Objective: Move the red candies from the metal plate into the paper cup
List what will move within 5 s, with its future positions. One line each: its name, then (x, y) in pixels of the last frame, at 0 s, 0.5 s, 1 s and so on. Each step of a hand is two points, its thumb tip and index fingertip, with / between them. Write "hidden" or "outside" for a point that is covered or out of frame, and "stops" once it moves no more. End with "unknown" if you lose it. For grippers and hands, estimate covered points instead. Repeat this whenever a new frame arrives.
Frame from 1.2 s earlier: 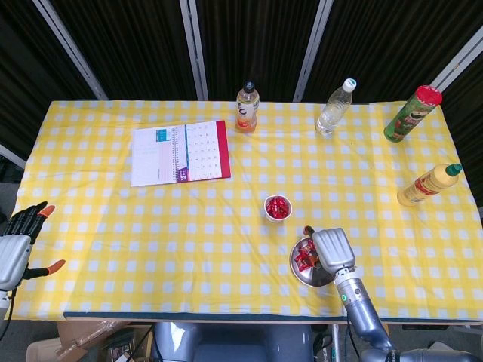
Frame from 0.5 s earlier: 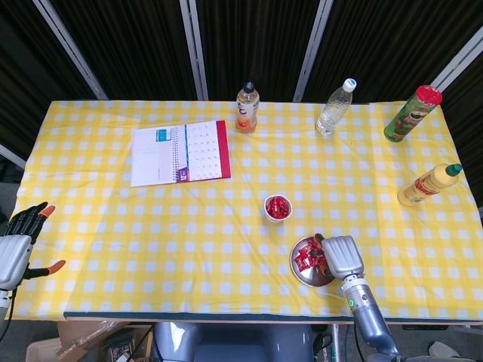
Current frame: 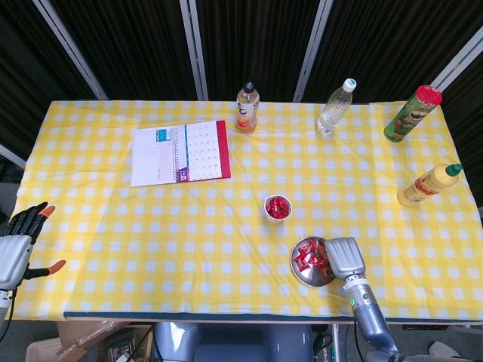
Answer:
red wrapped candy: (321, 253) (321, 253) (319, 253) (318, 253) (317, 250) (316, 249) (306, 233) (292, 213) (280, 208) (278, 206) (279, 204)
right robot hand: (325, 265)/(325, 251) (321, 261)/(321, 253) (317, 259)/(317, 254) (315, 256)/(315, 252) (313, 253)/(314, 249) (312, 253)/(313, 249) (300, 236)/(302, 233) (287, 217)/(288, 214) (275, 212)/(276, 208) (278, 211)/(277, 205) (285, 210)/(281, 201)

